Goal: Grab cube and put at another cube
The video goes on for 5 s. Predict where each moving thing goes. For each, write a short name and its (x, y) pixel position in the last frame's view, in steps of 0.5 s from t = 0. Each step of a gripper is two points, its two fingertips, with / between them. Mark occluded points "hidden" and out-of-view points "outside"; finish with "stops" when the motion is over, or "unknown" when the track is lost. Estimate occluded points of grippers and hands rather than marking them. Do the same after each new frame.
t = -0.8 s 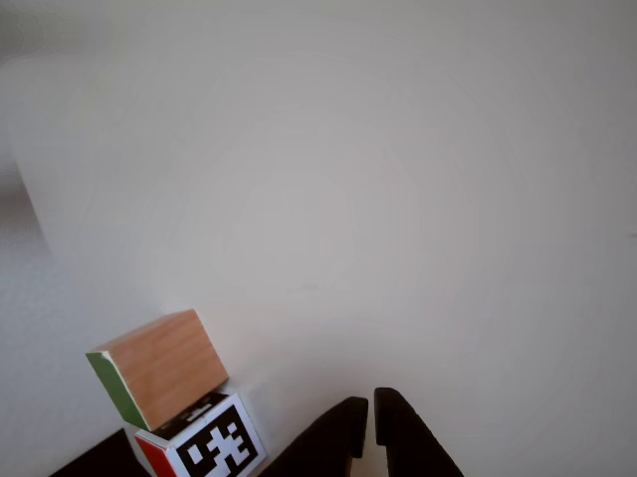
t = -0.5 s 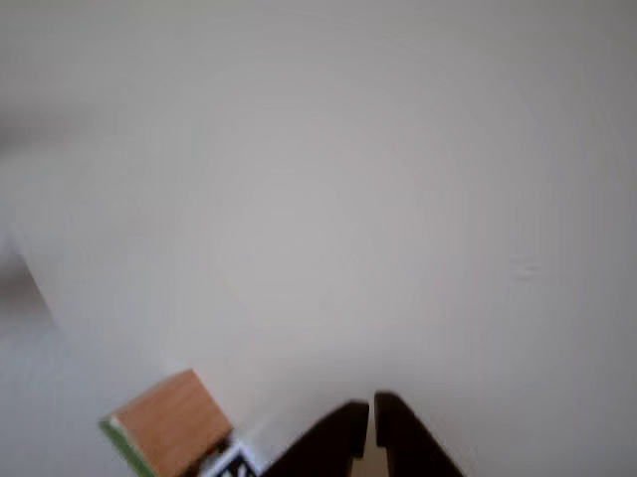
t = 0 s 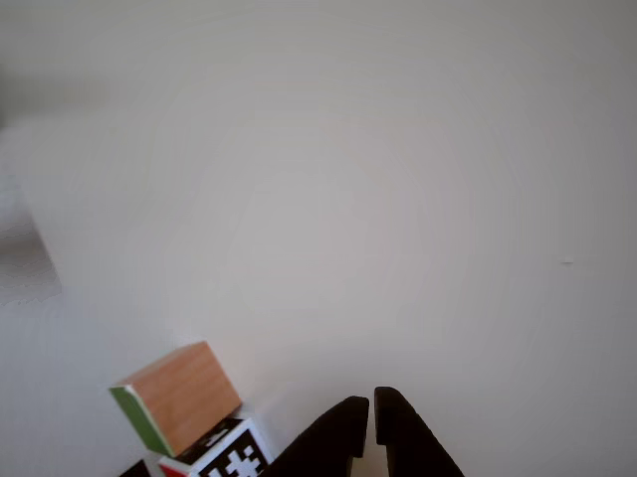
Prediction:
wooden cube with green face: (176, 398) (260, 272) (252, 284) (244, 296) (244, 324) (262, 377) (265, 410) stops
black robot gripper: (362, 397)/(381, 388) (228, 382)/(382, 386) (156, 395)/(383, 384) (83, 408)/(385, 383) (45, 413)/(385, 382) (74, 404)/(385, 382) (134, 393)/(386, 383) stops

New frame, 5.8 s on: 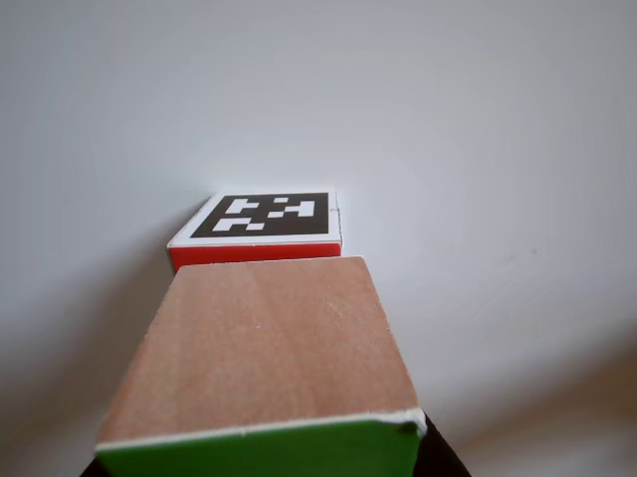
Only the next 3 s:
wooden cube with green face: (265, 410) (263, 381) (261, 351) (260, 322) (335, 261) (352, 345) (246, 402)
black robot gripper: (134, 393)/(386, 383) (120, 395)/(386, 382) (106, 396)/(386, 381) (93, 398)/(386, 381) (168, 397)/(383, 383) (324, 391)/(381, 388) (361, 397)/(381, 388)

